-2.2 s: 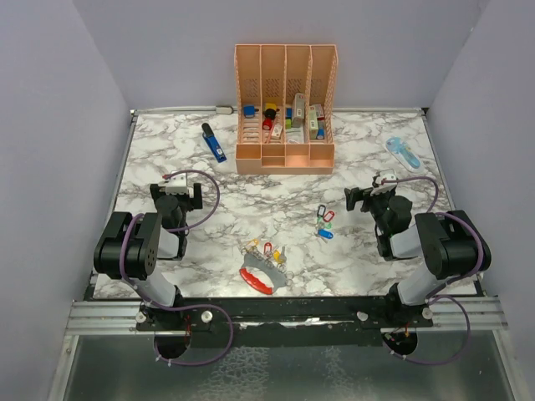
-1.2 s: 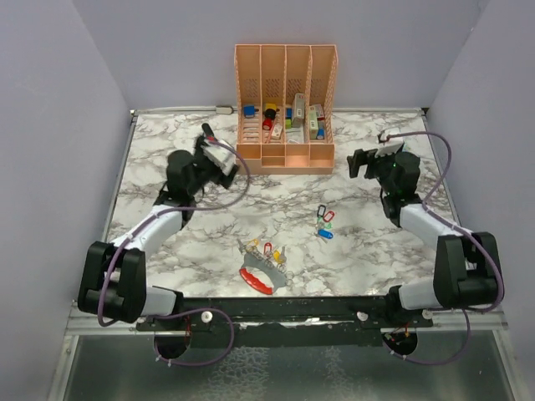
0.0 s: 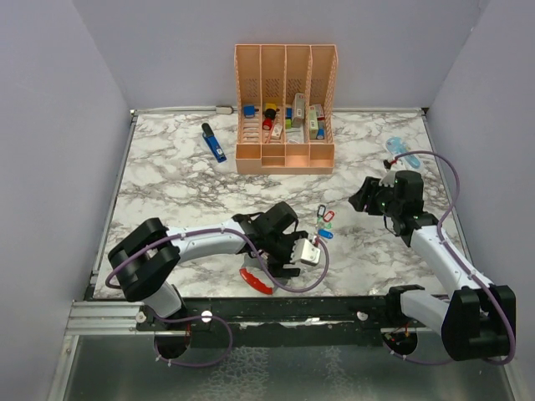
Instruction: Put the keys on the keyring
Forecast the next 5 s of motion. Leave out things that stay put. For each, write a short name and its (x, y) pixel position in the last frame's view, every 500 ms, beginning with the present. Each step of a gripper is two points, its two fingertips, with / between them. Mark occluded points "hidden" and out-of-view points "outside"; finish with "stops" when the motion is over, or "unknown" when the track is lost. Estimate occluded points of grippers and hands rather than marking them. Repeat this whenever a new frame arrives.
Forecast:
metal key holder with red handle and tagged keys: (263, 269) (263, 270) (261, 275) (259, 278) (258, 270) (262, 258) (265, 251) (266, 251) (265, 248) (263, 242) (265, 236)
robot's left gripper: (297, 256)/(291, 278) (295, 262)/(292, 272) (290, 271)/(288, 279) (290, 275)/(290, 276) (284, 257)/(283, 257) (282, 239)/(282, 239) (284, 225)/(284, 226) (282, 224)/(282, 224) (281, 224)/(281, 224) (277, 221)/(277, 221) (268, 213)/(268, 214)
robot's right gripper: (351, 199)/(364, 200) (351, 200)/(362, 201) (350, 200)/(361, 201) (350, 201)/(359, 202) (344, 211)/(352, 212) (326, 217)/(331, 216) (317, 230)/(322, 228) (317, 224)/(322, 223) (316, 227)/(320, 226) (313, 217)/(324, 212) (300, 234)/(307, 227)

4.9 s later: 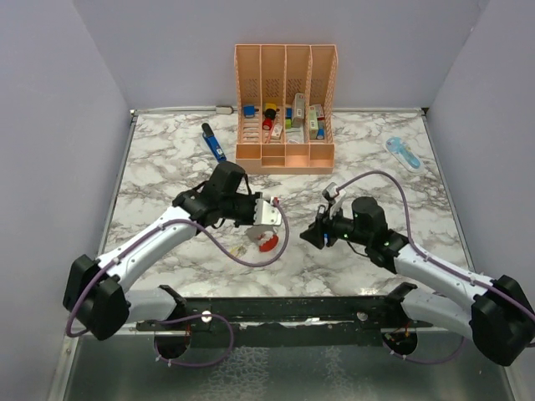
metal key holder with red handle and tagged keys: (262, 238) (279, 228) (284, 232) (280, 237) (274, 234) (276, 235) (280, 239) stops
robot's left gripper: (266, 216)/(266, 216) (279, 217)/(279, 217) (282, 217)/(282, 218) (274, 223)/(274, 224) (268, 221)/(268, 222) (273, 222)/(273, 222) (276, 224)/(276, 224) (279, 221)/(279, 222) (277, 227)/(277, 228) stops
robot's right gripper: (301, 234)/(309, 226) (297, 214)/(303, 206) (296, 210)/(301, 201) (298, 217)/(303, 209) (297, 222)/(302, 214) (290, 220)/(294, 212) (285, 223)/(289, 215) (286, 228)/(290, 219) (284, 228)/(287, 219) (280, 232)/(284, 223) (280, 228)/(281, 224)

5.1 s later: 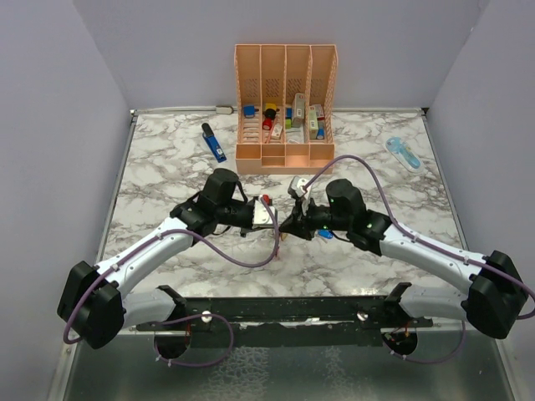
robot's left gripper: (278, 226)/(278, 227) (283, 215)/(284, 218) (284, 215)/(285, 218) (283, 210)/(283, 214) (283, 211)/(283, 215) (282, 223)/(282, 226) (281, 219)/(281, 222) (282, 217)/(282, 220) (283, 218)/(283, 219) (281, 219)/(281, 222) (283, 214)/(282, 221)
robot's right gripper: (280, 227)/(281, 226) (286, 223)/(287, 222) (289, 215)/(290, 214) (287, 216)/(288, 215) (287, 219)/(287, 218) stops

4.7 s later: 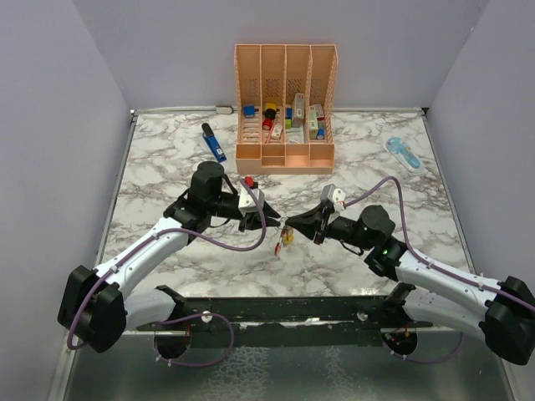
metal key holder with red handle and tagged keys: (283, 237) (281, 236) (281, 236) (273, 238) (268, 236) (267, 233) (267, 234) (271, 239) (275, 241) (273, 222) (274, 219)
robot's left gripper: (281, 217)/(281, 223) (283, 216)/(283, 218) (282, 218)/(282, 218) (280, 219)/(280, 219) (275, 215)/(275, 216) (207, 170)/(219, 178) (193, 169)/(209, 177) (200, 168)/(215, 177) (212, 165)/(226, 175) (250, 177)/(257, 193) (262, 181)/(267, 200)
robot's right gripper: (286, 221)/(286, 220) (285, 220)/(285, 219) (285, 222)/(286, 220) (286, 225)/(288, 219) (289, 220)/(292, 214) (251, 203)/(258, 195) (252, 211)/(257, 201) (253, 211)/(253, 210) (270, 212)/(271, 211) (277, 201)/(277, 200) (279, 203)/(279, 202)

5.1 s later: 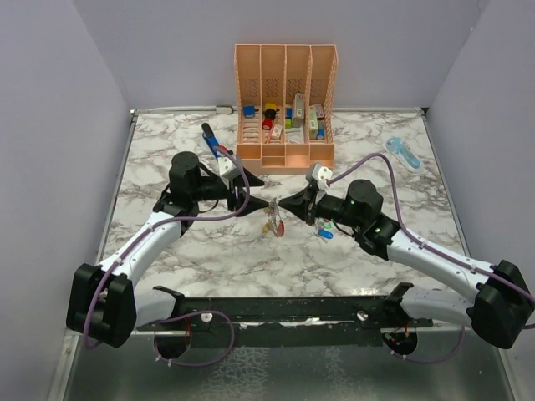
metal key holder with red handle and tagged keys: (274, 219) (275, 231) (276, 231) (275, 227) (272, 228) (269, 230) (271, 233) (269, 231) (271, 227) stops
robot's left gripper: (265, 183)/(269, 203) (273, 190)/(274, 209) (276, 198)/(276, 211) (275, 205)/(275, 208) (278, 209)/(278, 210) (268, 211)/(268, 212) (265, 213)/(265, 213) (264, 213)/(264, 213) (269, 207)/(269, 208) stops
robot's right gripper: (279, 203)/(279, 202) (277, 207)/(277, 205) (276, 208)/(277, 206) (277, 207)/(278, 206) (278, 209)/(280, 205) (286, 205)/(307, 184) (293, 210)/(310, 197) (291, 216)/(306, 203) (291, 217)/(300, 203) (282, 213)/(287, 201) (274, 210)/(278, 198)

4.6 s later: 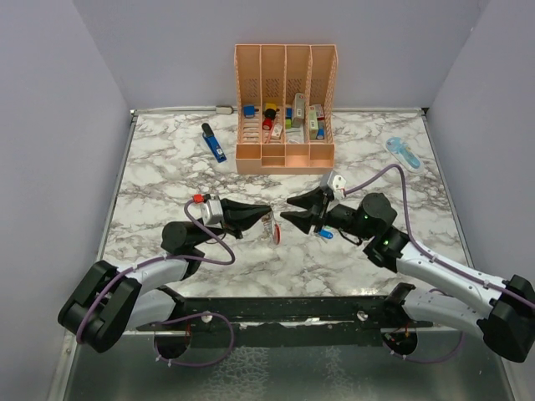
metal key holder with red handle and tagged keys: (273, 228) (274, 231) (276, 233) (277, 236) (281, 233) (288, 220) (286, 212) (287, 208) (286, 204) (283, 197) (283, 199)
robot's left gripper: (271, 206)/(271, 206) (273, 209)/(273, 210) (275, 210)/(275, 211) (275, 212)/(275, 213) (274, 202)/(277, 215) (267, 187)/(271, 203) (269, 181)/(273, 197) (282, 190)/(284, 206) (276, 194)/(280, 202) (289, 214)/(291, 222) (280, 207)/(285, 215)
robot's right gripper: (281, 213)/(286, 201) (274, 211)/(277, 201) (274, 212)/(276, 204) (275, 212)/(275, 210) (280, 212)/(281, 211) (288, 194)/(289, 193) (286, 189)/(288, 188) (288, 184)/(289, 184) (294, 186)/(295, 187) (284, 179)/(285, 180) (285, 181)/(286, 183)

